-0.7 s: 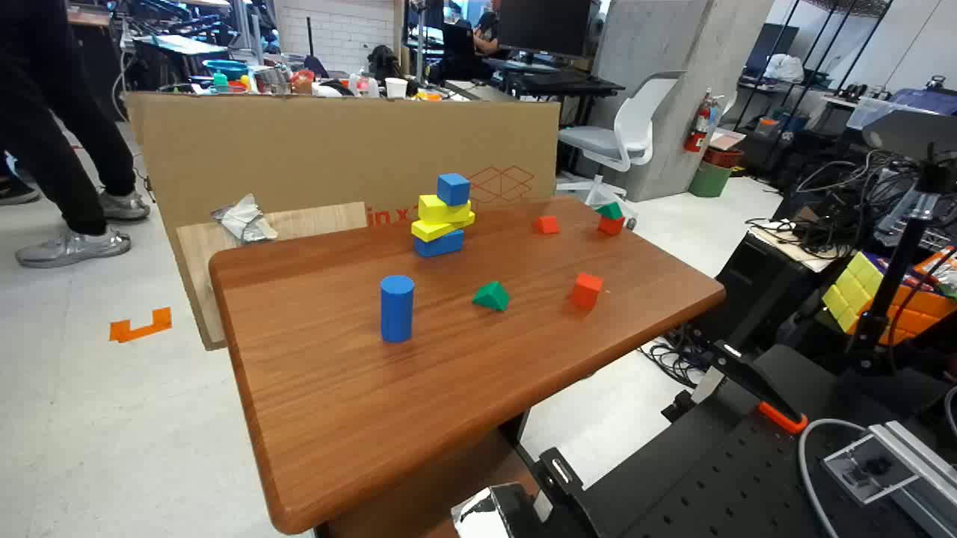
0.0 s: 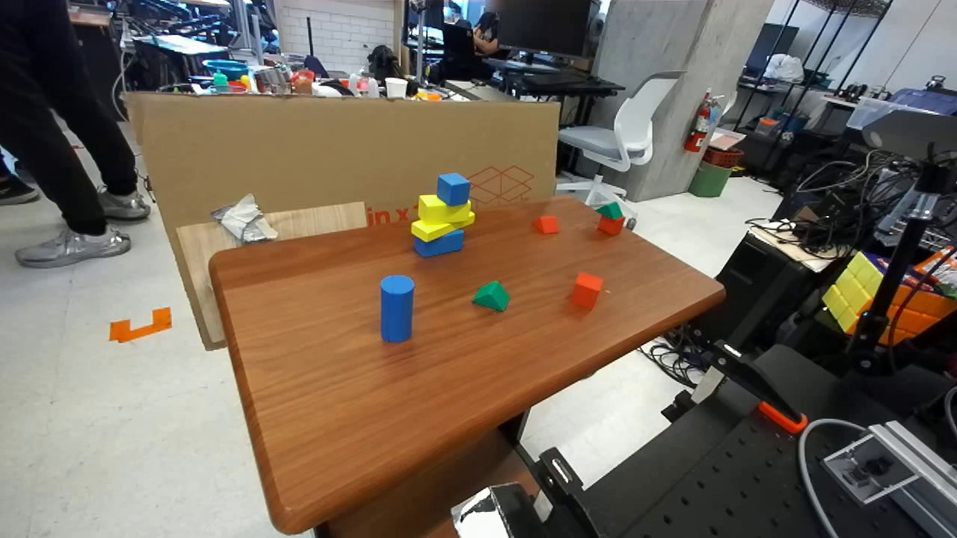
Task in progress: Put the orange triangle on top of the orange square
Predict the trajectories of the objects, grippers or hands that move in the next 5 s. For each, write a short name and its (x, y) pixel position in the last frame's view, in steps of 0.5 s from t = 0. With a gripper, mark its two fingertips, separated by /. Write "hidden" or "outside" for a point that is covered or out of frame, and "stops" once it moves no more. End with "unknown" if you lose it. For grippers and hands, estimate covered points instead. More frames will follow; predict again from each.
orange triangle block: (547, 224) (547, 224) (547, 224) (547, 224) (547, 224) (547, 224) (548, 224) (553, 224) (567, 223) (583, 231) (596, 245)
gripper: outside outside (744, 53)/(714, 31) (665, 105)/(626, 97) (626, 141)/(583, 138) (590, 185)/(546, 184) (576, 215)/(533, 218) (557, 225)/(540, 228) (569, 223)/(554, 226) (595, 220)/(582, 228) (603, 241)/(594, 253)

